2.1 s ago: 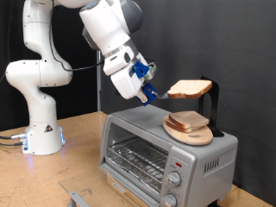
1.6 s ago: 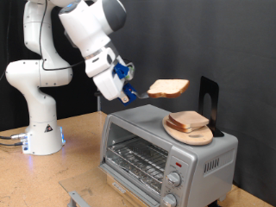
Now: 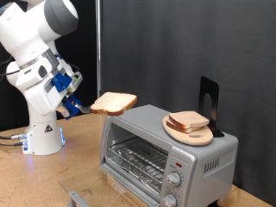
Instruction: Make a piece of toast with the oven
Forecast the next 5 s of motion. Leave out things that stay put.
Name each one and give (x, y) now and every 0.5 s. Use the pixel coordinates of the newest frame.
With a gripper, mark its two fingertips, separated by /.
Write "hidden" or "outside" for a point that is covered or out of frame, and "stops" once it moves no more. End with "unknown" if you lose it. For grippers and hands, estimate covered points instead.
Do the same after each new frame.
slice of bread: (114, 103) (106, 125) (97, 158) (100, 161) (116, 160) (122, 161) (124, 162) (123, 163) (128, 160) (135, 156) (142, 152)
spatula with blue grip block: (78, 107) (69, 126) (60, 155) (64, 158) (80, 156) (87, 156) (90, 156) (86, 156) (91, 154) (97, 150) (103, 147)
gripper: (68, 114)/(73, 106) (60, 133)/(65, 126) (51, 160)/(57, 153) (54, 163)/(60, 155) (72, 161)/(76, 154) (82, 160)/(85, 153) (83, 159)/(86, 152) (78, 160)/(81, 153) (81, 158)/(84, 151) (86, 155)/(88, 149) (98, 151)/(99, 146)

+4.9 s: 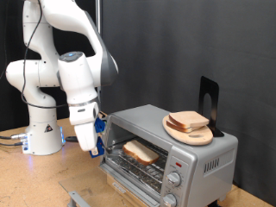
spatula with blue grip block: (102, 147) (104, 146) (95, 147) (84, 146) (78, 139) (78, 122) (82, 109) (100, 97) (124, 86) (137, 87) (139, 99)
gripper: (96, 152)/(97, 146) (99, 149)/(99, 144) (89, 152)/(90, 146) (76, 151)/(77, 144) (70, 147)/(72, 140) (69, 131)/(71, 123) (75, 115)/(76, 108) (96, 103)/(94, 97) (120, 90)/(118, 85) (136, 90)/(133, 85) (135, 105)/(133, 99)

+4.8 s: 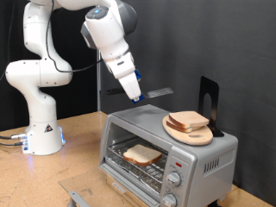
spatula with blue grip block: (140, 94) (138, 107) (138, 111) (137, 112) (136, 111) (132, 109) stops
gripper: (136, 98)/(133, 93) (135, 111)/(133, 106) (135, 115)/(131, 107) (135, 117)/(131, 105) (134, 112)/(128, 101) (128, 111)/(122, 100) (134, 106)/(129, 97) (127, 96)/(121, 86) (124, 94)/(119, 83) (102, 97)/(97, 83) (93, 96)/(94, 79)

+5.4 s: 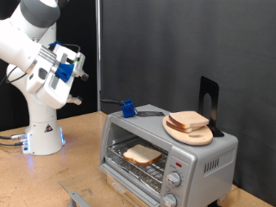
glass oven door: (103, 195) (103, 195) (103, 195) (103, 195) (103, 195) (103, 195) (103, 195) (104, 194) (106, 187) (111, 178) (118, 170)
gripper: (81, 101)/(87, 81) (64, 111)/(79, 89) (50, 119)/(65, 96) (50, 118)/(63, 93) (40, 141)/(55, 116) (43, 171)/(62, 148) (56, 190)/(74, 167) (68, 190)/(84, 167) (74, 174)/(85, 150) (78, 157)/(88, 133) (90, 143)/(98, 118)

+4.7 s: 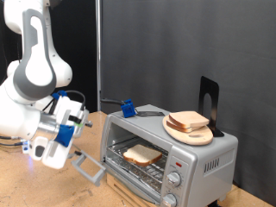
glass oven door: (113, 175) (122, 167) (131, 159) (134, 157) stops
gripper: (81, 152)/(90, 128) (96, 137)/(103, 112) (106, 122)/(112, 97) (105, 122)/(112, 98) (86, 128)/(97, 104) (82, 114)/(88, 88) (77, 136)/(85, 109) (82, 144)/(90, 117) (103, 156)/(110, 128) (119, 176)/(126, 146) (124, 187)/(132, 157)

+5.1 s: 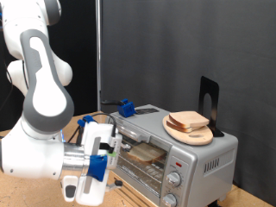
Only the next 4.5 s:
gripper: (122, 182)/(129, 153) (105, 190)/(115, 162) (106, 190)/(114, 162) (119, 205)/(125, 175) outside/(140, 189) outside/(147, 195) outside/(154, 195) outside/(160, 192) outside/(164, 190) outside/(166, 191)

